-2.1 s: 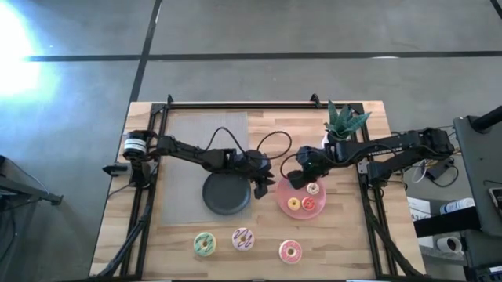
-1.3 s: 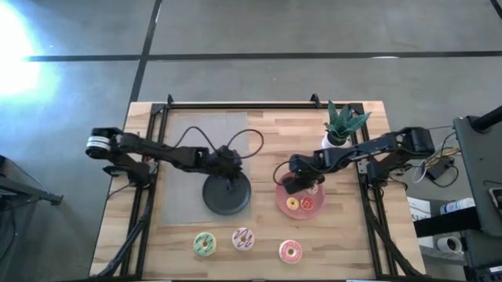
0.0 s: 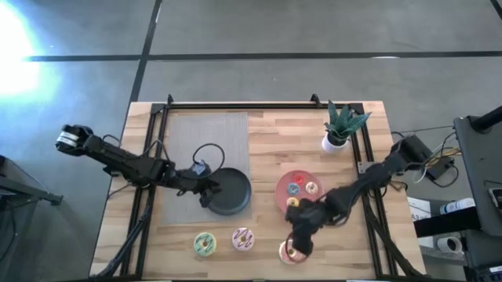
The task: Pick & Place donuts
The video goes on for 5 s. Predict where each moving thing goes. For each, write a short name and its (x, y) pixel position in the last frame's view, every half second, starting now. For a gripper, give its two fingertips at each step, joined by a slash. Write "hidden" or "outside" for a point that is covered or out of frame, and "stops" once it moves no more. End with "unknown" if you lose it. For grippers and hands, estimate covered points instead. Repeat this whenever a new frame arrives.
large pink sprinkled donut: (290, 251) (290, 251) hidden (290, 252) (287, 252) (285, 252) (265, 218) (251, 188) (250, 183) stops
robot's left gripper: (220, 185)/(222, 189) (219, 188)/(221, 192) (219, 186)/(221, 190) (219, 186)/(222, 190) (219, 186)/(222, 190) (220, 185)/(222, 189) (226, 186)/(226, 192) (230, 184)/(231, 190) (235, 183)/(235, 187) (240, 174)/(240, 179) (239, 177)/(240, 182)
robot's right gripper: (292, 237)/(293, 229) (287, 249)/(287, 238) (291, 251)/(290, 237) (297, 250)/(302, 239) (295, 253)/(303, 247) (288, 255)/(292, 252) (267, 220)/(268, 220) (255, 189)/(255, 189) (255, 183)/(256, 183) (255, 183)/(256, 183) (256, 179)/(257, 179)

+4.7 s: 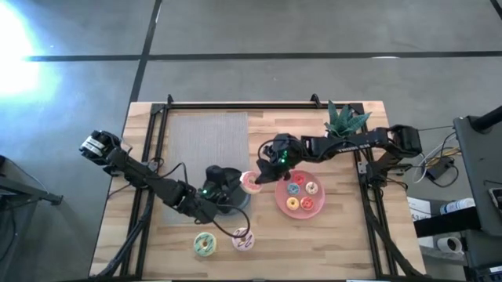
large pink sprinkled donut: (251, 183) (251, 179) (252, 177) (252, 178) (253, 178) (254, 178) (254, 178) (253, 177) (237, 177) (221, 184) (215, 194)
robot's left gripper: (240, 175)/(240, 180) (240, 179)/(241, 185) (237, 170)/(239, 177) (236, 163)/(241, 172) (241, 177)/(241, 186) (247, 176)/(247, 185) (250, 176)/(250, 184) (250, 177)/(251, 180) (235, 175)/(235, 178) (217, 187)/(217, 190) (213, 195)/(213, 198)
robot's right gripper: (256, 184)/(256, 184) (257, 178)/(258, 178) (257, 178)/(257, 178) (257, 179)/(258, 179) (258, 179)/(259, 179) (259, 180)/(259, 180) (259, 180)/(259, 180) (257, 177)/(258, 177) (256, 167)/(260, 168) (264, 163)/(269, 163) (264, 164)/(269, 164)

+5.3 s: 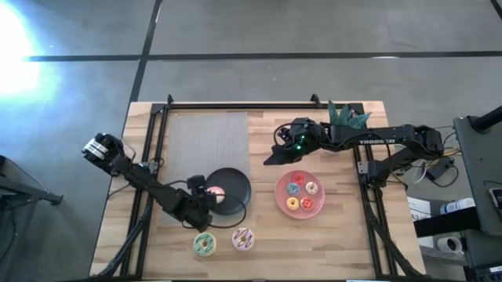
green striped donut: (205, 244) (205, 244) (205, 244) (205, 244) (205, 244) (208, 235) (215, 215) (219, 202) (220, 198) (222, 192) (223, 183)
robot's left gripper: (211, 197)/(212, 203) (214, 202)/(215, 211) (202, 235)/(201, 245) (200, 232)/(202, 240) (203, 236)/(205, 245) (205, 238)/(205, 240) (214, 213)/(214, 213) (219, 194)/(219, 194) (217, 192)/(217, 192) (221, 187)/(221, 187) (213, 176)/(216, 182)
robot's right gripper: (264, 164)/(269, 164) (267, 167)/(273, 166) (268, 173)/(273, 171) (267, 173)/(272, 171) (267, 176)/(272, 173) (268, 180)/(273, 177) (243, 203)/(247, 202) (228, 208)/(231, 206) (228, 200)/(233, 196) (226, 194)/(231, 191) (225, 187)/(228, 185)

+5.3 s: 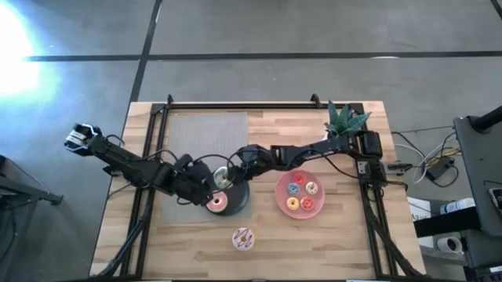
lilac striped donut: (243, 239) (243, 239) (243, 239) (243, 239) (243, 239) (243, 239) (243, 239) (244, 239) (243, 232) (239, 213) (235, 199)
robot's left gripper: (208, 173)/(212, 180) (204, 168)/(209, 174) (200, 168)/(205, 175) (199, 172)/(204, 178) (201, 175)/(206, 181) (204, 176)/(209, 182) (204, 176)/(209, 182) (204, 176)/(209, 181) (204, 176)/(208, 181) (203, 175)/(208, 181) (213, 183)/(218, 189)
robot's right gripper: (228, 179)/(228, 179) (229, 180)/(230, 180) (225, 182)/(226, 182) (229, 182)/(234, 179) (242, 201)/(243, 192) (249, 230)/(251, 222) (245, 234)/(247, 225) (244, 239)/(246, 230) (248, 235)/(248, 235) (238, 200)/(238, 200) (237, 198)/(239, 193)

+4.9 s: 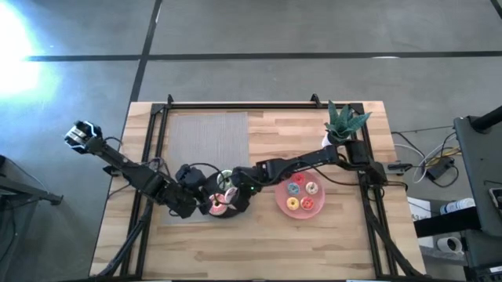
robot's left gripper: (212, 181)/(217, 188) (223, 193)/(226, 200) (225, 194)/(229, 201) (220, 190)/(225, 196) (212, 186)/(215, 192) (219, 185)/(221, 191) (219, 171)/(217, 177) (201, 166)/(200, 172) (203, 171)/(201, 177) (199, 170)/(196, 176) (202, 159)/(201, 164)
robot's right gripper: (237, 197)/(239, 194) (235, 197)/(239, 190) (235, 197)/(239, 189) (237, 194)/(241, 186) (246, 183)/(248, 173) (263, 202)/(265, 192) (282, 179)/(284, 173) (321, 155)/(323, 151) (321, 166)/(320, 161) (330, 169)/(328, 164) (324, 164)/(323, 161)

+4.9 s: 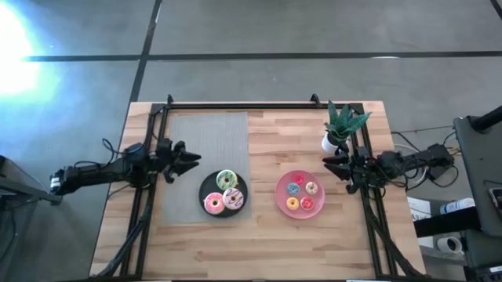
robot's left gripper: (202, 159)/(201, 164) (202, 162)/(200, 166) (196, 167)/(193, 172) (197, 168)/(194, 173) (197, 174)/(194, 182) stops
robot's right gripper: (324, 165)/(323, 161) (323, 165)/(322, 161) (323, 165)/(322, 161) (323, 165)/(322, 162) (323, 165)/(322, 162) (323, 165)/(322, 162) (323, 165)/(322, 162) (325, 167)/(323, 163) (319, 174)/(318, 169) (320, 178)/(319, 174) (319, 179)/(318, 174)

